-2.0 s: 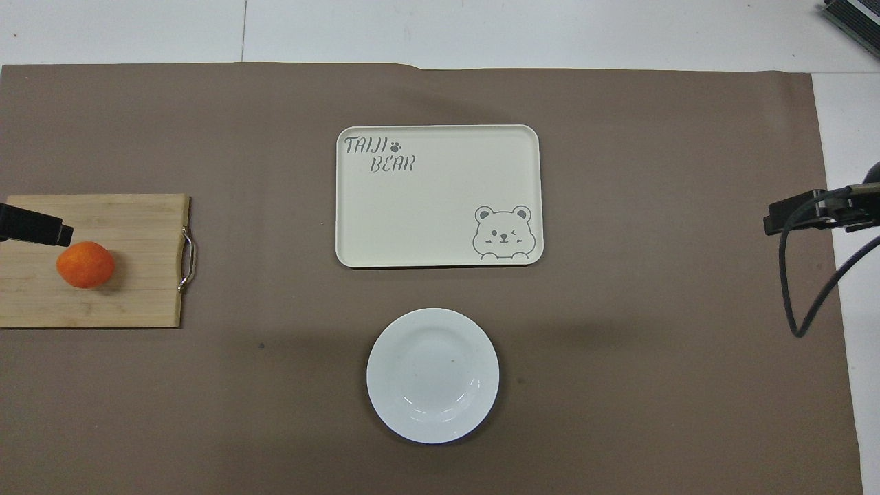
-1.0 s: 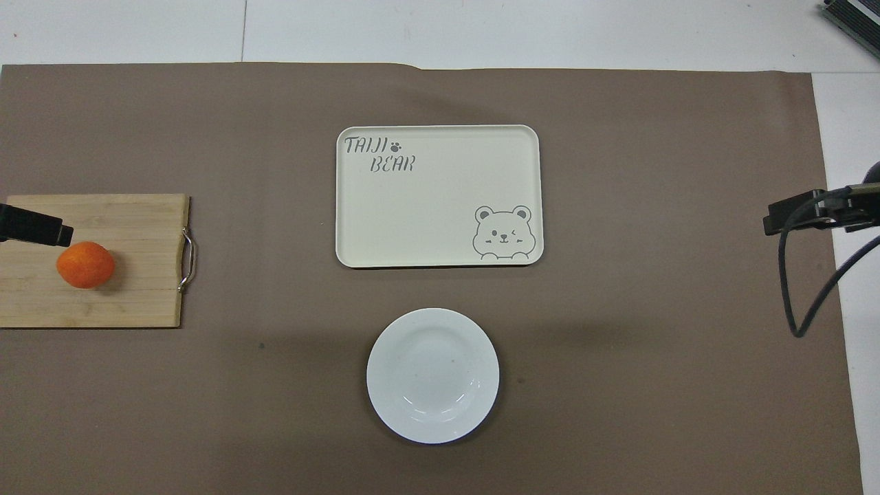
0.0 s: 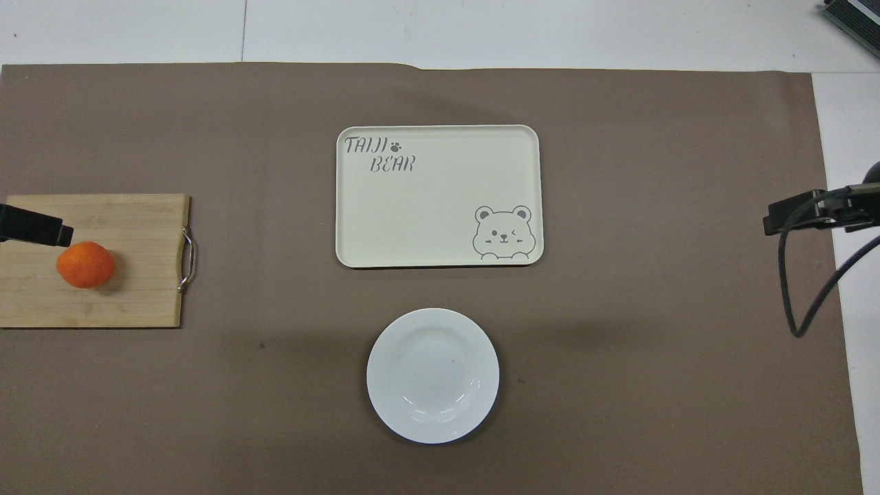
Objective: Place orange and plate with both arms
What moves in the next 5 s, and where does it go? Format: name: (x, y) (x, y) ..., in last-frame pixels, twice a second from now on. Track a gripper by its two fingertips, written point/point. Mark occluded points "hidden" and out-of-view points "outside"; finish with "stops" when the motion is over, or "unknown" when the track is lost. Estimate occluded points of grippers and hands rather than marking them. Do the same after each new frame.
robot's left gripper: (60, 235)/outside (60, 235)/outside (60, 235)/outside (61, 237)/outside (61, 237)/outside (52, 222)/outside (26, 202)/outside (70, 220)/(13, 206) (104, 251)/(53, 241) (100, 255)/(48, 246) (91, 259)/(50, 252)

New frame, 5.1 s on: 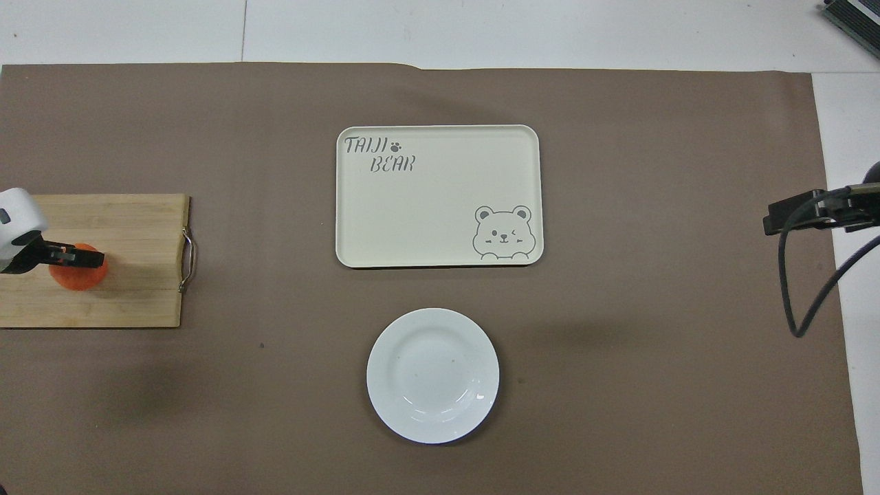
orange: (78, 267) (86, 256) (185, 274) (300, 308) (397, 354) hidden (441, 364) (446, 358) (448, 353) stops
robot's left gripper: (92, 257)/(51, 250) (102, 247)/(59, 234) (206, 264)/(162, 253) (324, 287)/(277, 288) (423, 341)/(380, 344) (451, 358)/(411, 360) (455, 359)/(409, 362) (449, 333)/(396, 336) (339, 249)/(281, 246) (201, 212)/(133, 204) (70, 220)/outside
robot's right gripper: (847, 223)/(771, 226) (847, 223)/(771, 226) (847, 223)/(771, 226) (847, 223)/(771, 226) (847, 223)/(771, 226) (847, 223)/(771, 226) (847, 223)/(771, 226) (822, 235)/(750, 242) (727, 272)/(670, 283) (632, 306)/(585, 316) (583, 343)/(544, 347)

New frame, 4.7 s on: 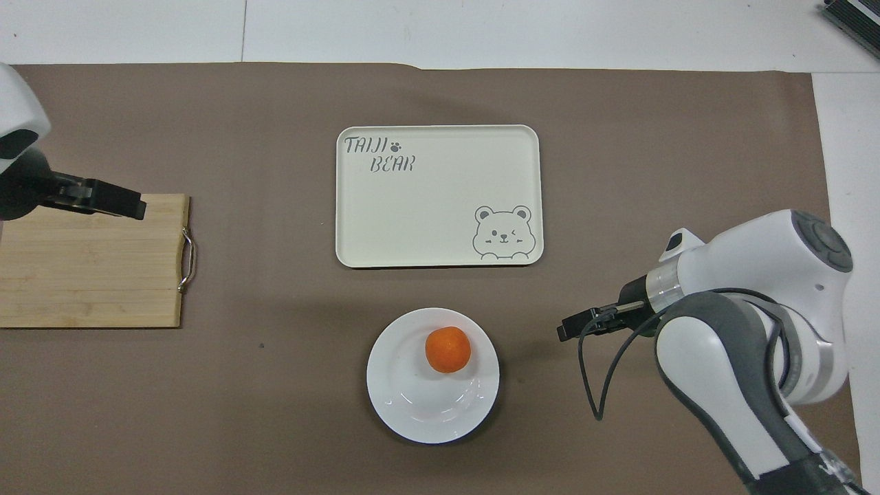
orange: (447, 349) (447, 349) (447, 349) (445, 348) (444, 350) (454, 348) (470, 332) (487, 285) (500, 217) (447, 178) (423, 200)
white round plate: (433, 375) (433, 375) (433, 375) (433, 375) (429, 375) (435, 372) (445, 353) (458, 299) (476, 228) (456, 192) (442, 188)
robot's left gripper: (132, 209)/(59, 200) (50, 221)/outside (50, 229)/outside (42, 233)/outside stops
robot's right gripper: (604, 327)/(561, 334) (557, 357)/(520, 358) (524, 369)/(497, 365) (489, 374)/(467, 372) (470, 380)/(467, 379) (474, 381)/(471, 381) (487, 360)/(485, 360) (513, 306)/(510, 305) (518, 241)/(515, 240) (498, 212)/(495, 211) (485, 207)/(477, 202)

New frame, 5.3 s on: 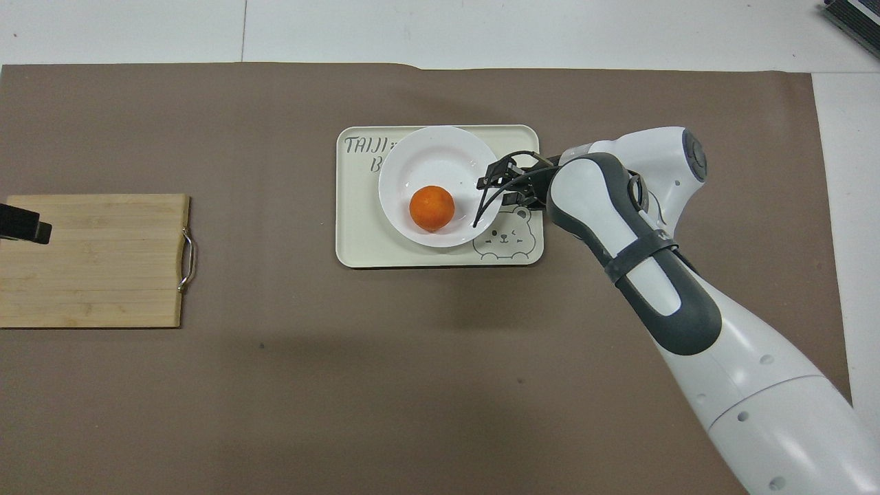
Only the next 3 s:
robot's right gripper: (504, 199)/(482, 184) (572, 172)/(530, 162) (676, 151)/(620, 160) (756, 169)/(694, 176) (822, 202)/(753, 204) (845, 218)/(772, 220) (841, 230)/(769, 232)

